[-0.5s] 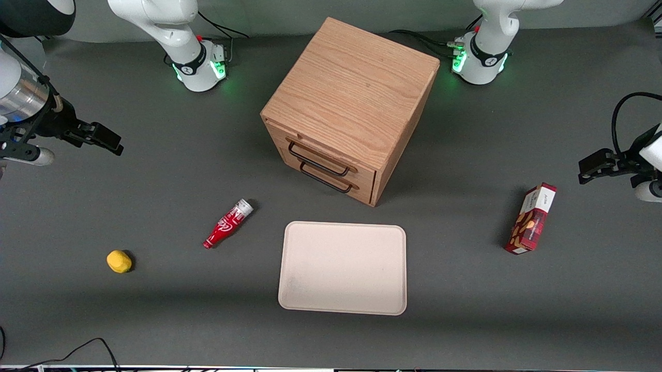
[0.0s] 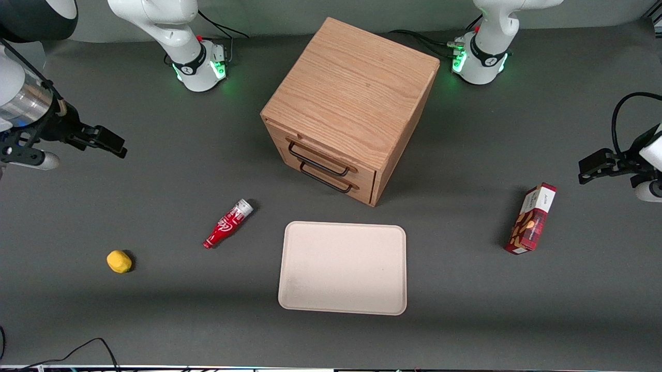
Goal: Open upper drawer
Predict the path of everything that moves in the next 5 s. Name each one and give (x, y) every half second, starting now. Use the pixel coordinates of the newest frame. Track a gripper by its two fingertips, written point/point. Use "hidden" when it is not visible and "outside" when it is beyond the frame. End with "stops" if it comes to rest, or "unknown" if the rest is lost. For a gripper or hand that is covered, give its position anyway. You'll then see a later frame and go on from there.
wooden upper drawer with black handle: (342, 113) (342, 113) (342, 113) (342, 113) (342, 113) (342, 113) (342, 113) (341, 117) (335, 127) (322, 151) (307, 178)
gripper: (87, 147)/(123, 154) (168, 161)/(207, 155) (255, 168)/(286, 144) (282, 180)/(307, 152) (302, 183)/(323, 155) (303, 186)/(321, 157) (299, 189)/(317, 160) (296, 192)/(313, 164) (282, 207)/(299, 178) (263, 229)/(282, 200) (236, 257)/(257, 228)

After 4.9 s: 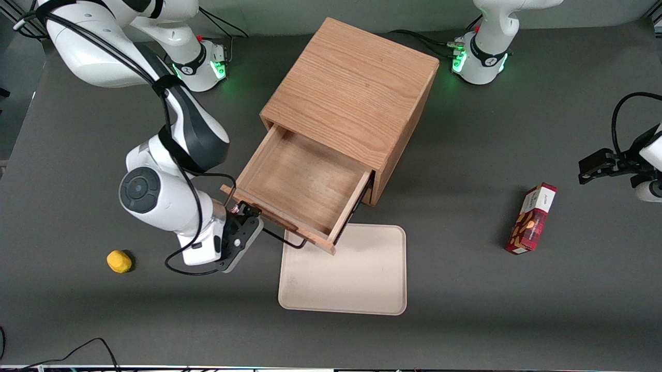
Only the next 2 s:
wooden upper drawer with black handle: (307, 178) (304, 184) (300, 191) stops
gripper: (238, 254)/(259, 225) (226, 269)/(250, 240) (224, 271)/(249, 242) (185, 264)/(214, 234) (68, 214)/(110, 198)

